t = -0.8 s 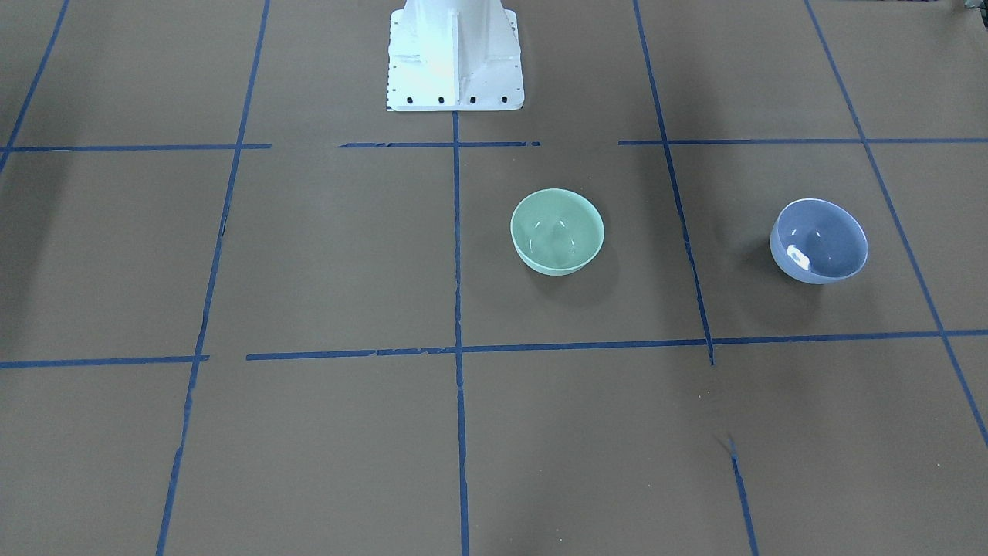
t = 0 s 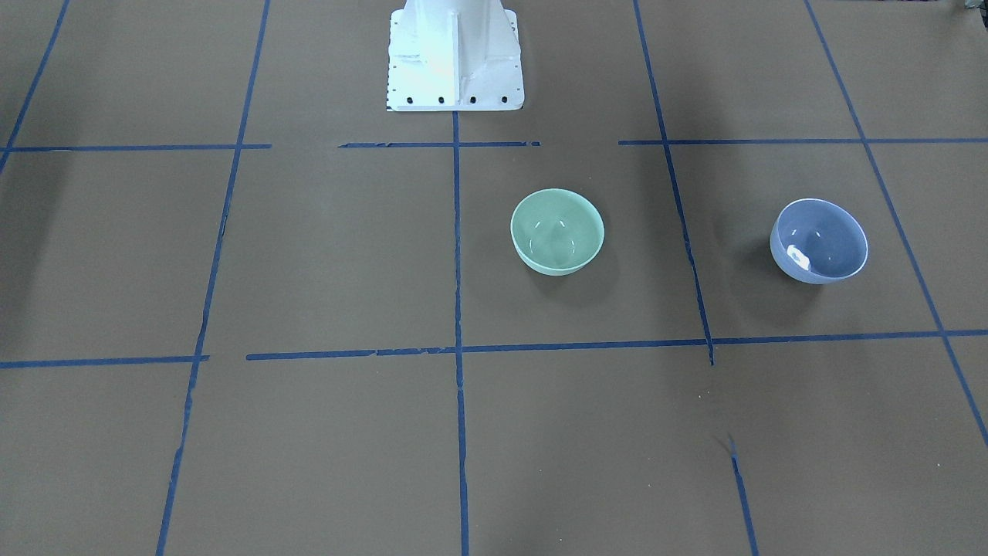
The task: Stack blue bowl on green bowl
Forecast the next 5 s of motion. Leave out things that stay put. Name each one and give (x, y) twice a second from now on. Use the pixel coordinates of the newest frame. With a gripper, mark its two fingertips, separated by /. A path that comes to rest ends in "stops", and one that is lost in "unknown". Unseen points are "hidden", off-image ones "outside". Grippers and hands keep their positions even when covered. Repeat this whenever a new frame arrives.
blue bowl: (818, 241) (818, 241) (818, 241) (819, 241) (820, 241) (750, 230) (672, 218) (595, 206) (577, 210) (565, 214) (556, 218)
black robot gripper: outside outside (846, 233)/(894, 233) (850, 235)/(884, 235) (856, 239)/(866, 238) (787, 225)/(794, 224) (711, 210)/(717, 209) (634, 194)/(640, 194) (615, 196)/(622, 196) (603, 200)/(609, 198) (602, 202)/(612, 200)

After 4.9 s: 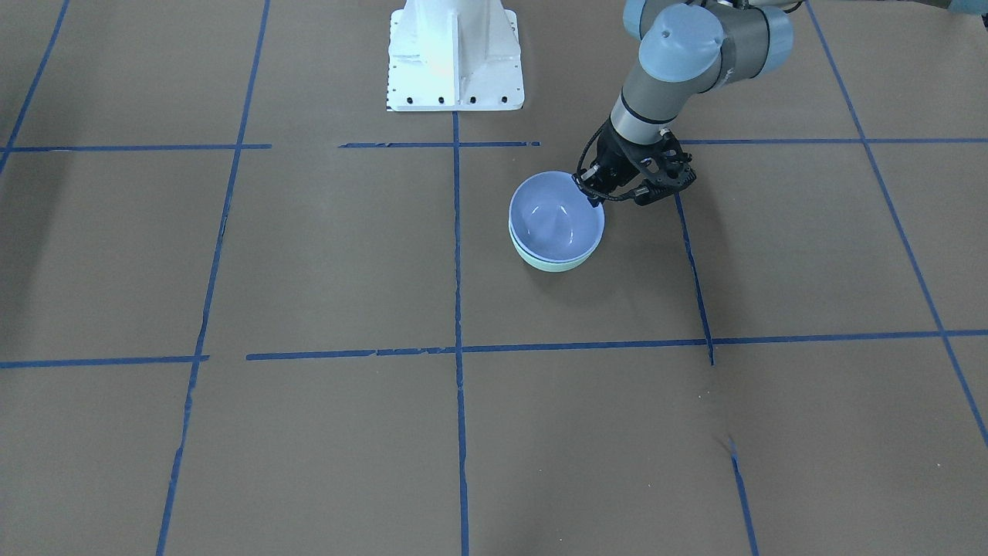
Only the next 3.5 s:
black robot gripper: (593, 202)/(599, 201) (645, 203)/(670, 199) (698, 203)/(740, 197) (785, 196)/(840, 189) (932, 173)/(985, 167) outside outside outside

